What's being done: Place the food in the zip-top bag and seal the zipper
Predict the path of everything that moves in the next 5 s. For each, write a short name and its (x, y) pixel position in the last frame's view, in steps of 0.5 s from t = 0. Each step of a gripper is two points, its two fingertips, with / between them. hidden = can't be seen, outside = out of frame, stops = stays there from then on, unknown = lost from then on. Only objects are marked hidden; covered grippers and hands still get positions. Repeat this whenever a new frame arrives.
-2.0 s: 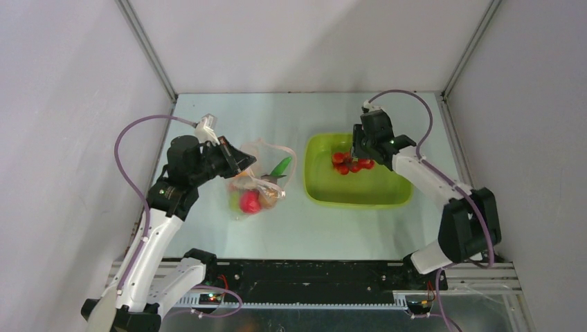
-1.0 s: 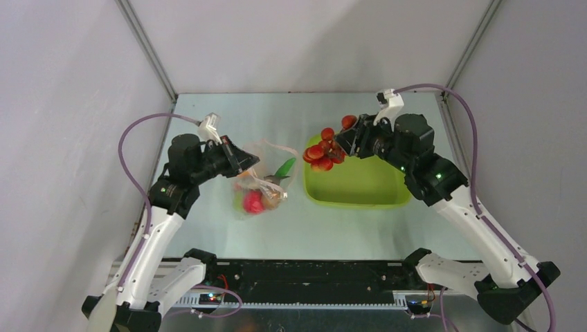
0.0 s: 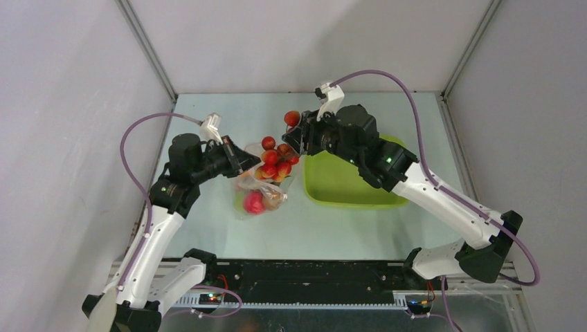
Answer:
bunch of small red fruits: (278, 154) (282, 155) (274, 172) (272, 178) (271, 176) (274, 178) (274, 178) (274, 178) (274, 178) (273, 181) (268, 176)
right gripper: (283, 137)/(285, 141) (286, 138)/(289, 144) (271, 165)/(275, 172) (263, 178)/(268, 183) (264, 177)/(269, 183) (264, 174)/(274, 182) (281, 165)/(296, 177) (298, 170)/(308, 179) (291, 173)/(300, 182) (286, 174)/(294, 181) (287, 166)/(291, 171)

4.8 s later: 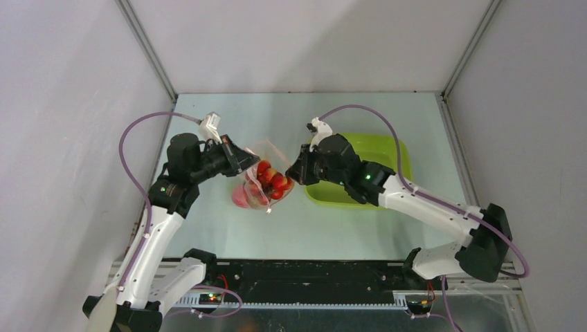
bunch of small red fruits: (271, 182) (265, 168) (261, 164) (262, 167) (263, 180) (273, 191) (279, 191) stops
clear zip-top bag with food: (262, 179) (264, 173) (265, 173) (270, 173) (271, 180) (278, 187) stops
left gripper: (260, 157)/(259, 160) (247, 156)/(246, 159) (242, 159)/(241, 162) (245, 159)/(244, 163) (253, 169)/(252, 173) (274, 177)/(272, 180) (280, 173)/(278, 177) (275, 172)/(274, 175) stops
right gripper: (285, 173)/(290, 178) (289, 157)/(293, 162) (288, 153)/(292, 158) (273, 150)/(277, 154) (267, 153)/(271, 157) (269, 156)/(274, 160) (270, 160)/(283, 165) (302, 160)/(301, 177) (328, 168)/(315, 196) (323, 173)/(316, 203) (314, 171)/(310, 197)

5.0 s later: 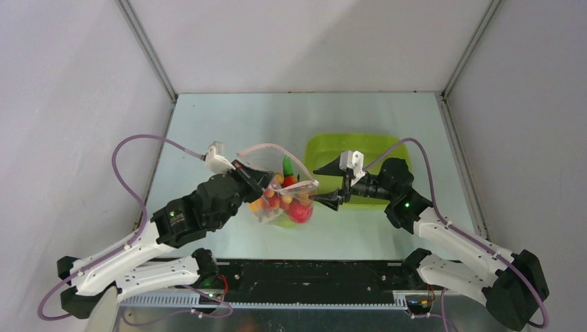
bunch of small red fruits: (279, 191) (279, 191) (277, 193) (282, 195) (286, 204) (289, 215) (294, 221) (299, 221) stops
clear zip-top bag with food: (281, 188) (281, 188) (282, 189) (289, 194) (296, 202) (300, 211) (304, 218) (307, 220) stops
left gripper: (273, 173)/(271, 177) (273, 174)/(271, 178) (271, 175)/(269, 179) (277, 167)/(269, 179) (263, 156)/(276, 182) (286, 165)/(301, 192) (312, 179)/(318, 199) (316, 183)/(320, 197) (320, 189)/(322, 199) (323, 195)/(323, 200) (315, 195)/(315, 200)
right gripper: (314, 172)/(310, 197) (313, 179)/(308, 187) (313, 183)/(309, 187) (313, 185)/(309, 189) (308, 183)/(305, 186) (309, 186)/(306, 190) (317, 193)/(315, 197) (320, 196)/(318, 201) stops

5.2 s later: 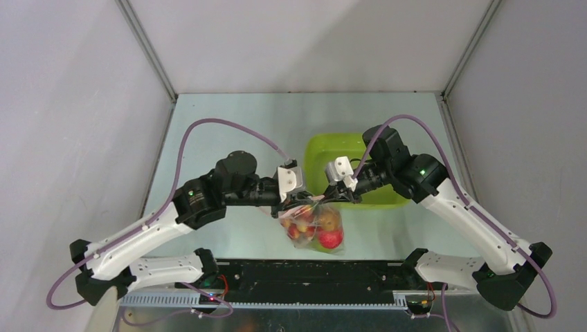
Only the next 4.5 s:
bunch of small red fruits: (300, 223) (297, 223) (301, 221) (303, 219) (305, 217) (279, 205) (257, 187) (247, 176) (238, 165) (238, 165)
clear zip-top bag with food: (308, 222) (306, 218) (306, 215) (309, 212) (311, 210) (288, 199) (266, 188) (258, 179) (251, 171) (251, 171)
left gripper: (312, 194)/(312, 200) (295, 192)/(295, 197) (281, 193)/(280, 197) (268, 193)/(267, 197) (257, 193)/(256, 196) (239, 172)/(239, 176) (243, 155)/(242, 159) (224, 138)/(198, 150) (203, 123)/(153, 145) (192, 154)/(149, 182)
right gripper: (323, 197)/(319, 202) (328, 190)/(325, 194) (336, 186)/(332, 190) (340, 183)/(336, 187) (343, 181)/(339, 184) (324, 179)/(320, 183) (289, 160)/(287, 164) (313, 133)/(317, 144) (342, 110)/(353, 127) (405, 156)/(404, 175)

